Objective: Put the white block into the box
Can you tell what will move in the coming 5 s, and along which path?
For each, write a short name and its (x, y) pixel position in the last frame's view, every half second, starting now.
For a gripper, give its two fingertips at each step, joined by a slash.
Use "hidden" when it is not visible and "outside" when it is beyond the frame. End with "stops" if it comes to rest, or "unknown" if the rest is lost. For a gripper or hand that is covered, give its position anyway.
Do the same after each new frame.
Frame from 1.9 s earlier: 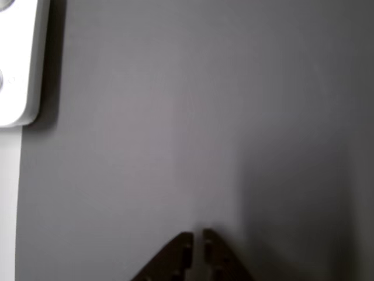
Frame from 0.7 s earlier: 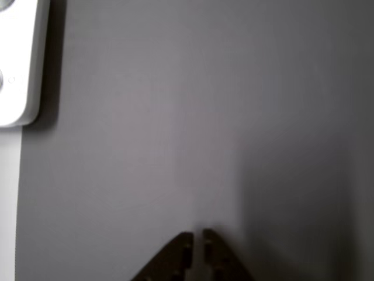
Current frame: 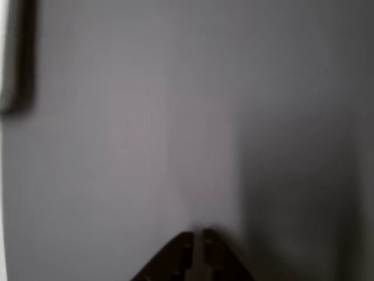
white block: hidden hidden hidden (208, 41) (200, 109) (188, 166) (182, 194) (180, 210) (170, 208) (154, 204) (144, 200)
black gripper: (189, 234)/(207, 230) (188, 234)/(207, 231) (188, 234)/(207, 231) (188, 234)/(207, 231) (188, 234)/(207, 231) (188, 234)/(207, 231) (188, 234)/(207, 231) (187, 234)/(207, 231) (169, 232)/(207, 231) (113, 229)/(207, 229) (79, 233)/(207, 229)

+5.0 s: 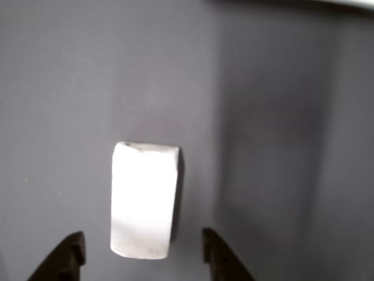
white block: (144, 200) (147, 200) (151, 201) (149, 214) (147, 227) (145, 234) (145, 235) (146, 235) (146, 236) (151, 237) (160, 240)
black gripper: (79, 233)/(207, 229) (74, 234)/(206, 229) (71, 235)/(207, 229) (67, 236)/(207, 229) (62, 237)/(206, 229) (67, 236)/(206, 229) (73, 234)/(206, 229) (81, 232)/(206, 229) (95, 230)/(206, 229) (95, 230)/(206, 229) (101, 229)/(208, 229)

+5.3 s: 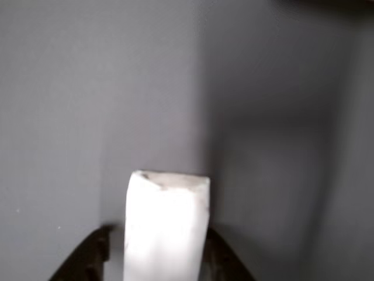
white block: (166, 242) (171, 242) (174, 242) (174, 241) (174, 241) (174, 241) (174, 241) (174, 241) (174, 242) (174, 242) (169, 243)
black gripper: (105, 229)/(209, 229) (123, 228)/(211, 230) (134, 228)/(212, 231) (134, 228)/(212, 231) (134, 228)/(212, 231) (134, 228)/(212, 231) (134, 228)/(212, 231) (134, 228)/(212, 231) (134, 228)/(212, 231) (134, 228)/(212, 231) (126, 228)/(209, 230)

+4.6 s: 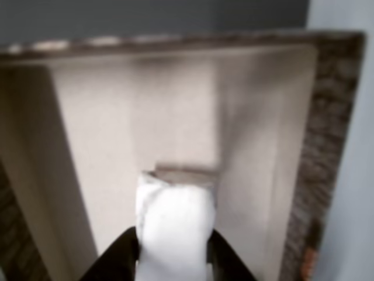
white block: (174, 242) (167, 243) (161, 223) (166, 207) (227, 210) (349, 226) hidden hidden hidden hidden hidden
black gripper: (134, 228)/(212, 231) (124, 228)/(209, 230) (88, 234)/(208, 230) (66, 236)/(207, 230) (108, 229)/(207, 230) (175, 233)/(207, 231) (188, 234)/(207, 231) stops

